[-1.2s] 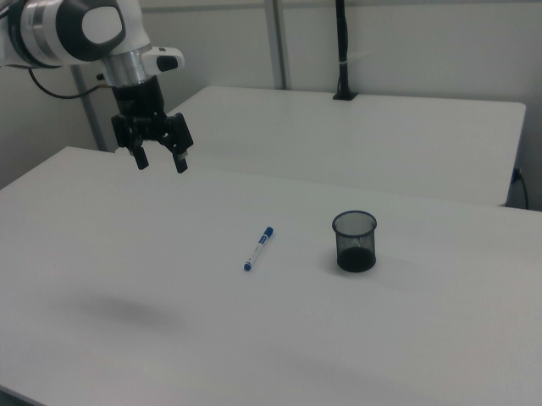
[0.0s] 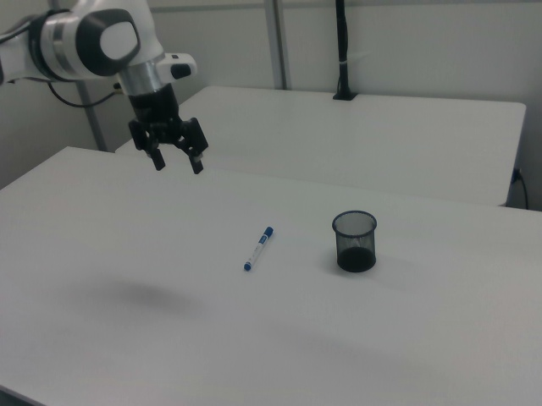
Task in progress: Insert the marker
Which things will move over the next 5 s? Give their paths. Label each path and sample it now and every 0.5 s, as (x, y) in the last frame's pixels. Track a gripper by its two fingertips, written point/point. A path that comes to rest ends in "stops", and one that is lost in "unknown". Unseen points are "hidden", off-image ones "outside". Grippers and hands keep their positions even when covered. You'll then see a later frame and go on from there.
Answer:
blue and white marker: (258, 249) (258, 249) (258, 249) (258, 249) (260, 246) (265, 235) (290, 220) (332, 203) (353, 203) (354, 216) (355, 230)
gripper: (199, 171)/(164, 168) (243, 188)/(210, 184) (273, 209)/(245, 204) (278, 229)/(257, 224) (277, 236)/(265, 234) (274, 233)/(268, 232) (308, 184)/(302, 183) (356, 165)/(350, 164) (383, 181)/(377, 180) (382, 187)/(376, 185) (380, 185)/(364, 181)

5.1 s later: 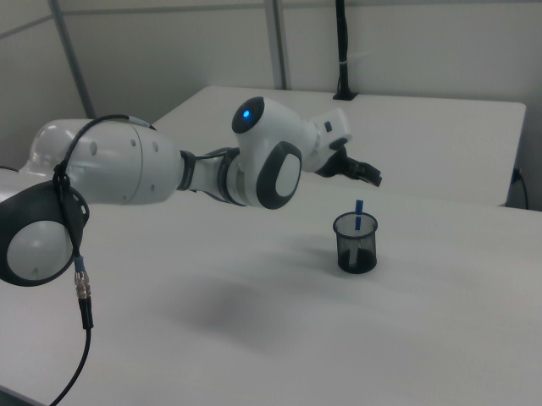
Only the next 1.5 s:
gripper: (379, 181)/(356, 176) (292, 162)/(262, 159) (217, 163)/(186, 161) (203, 163)/(169, 157)

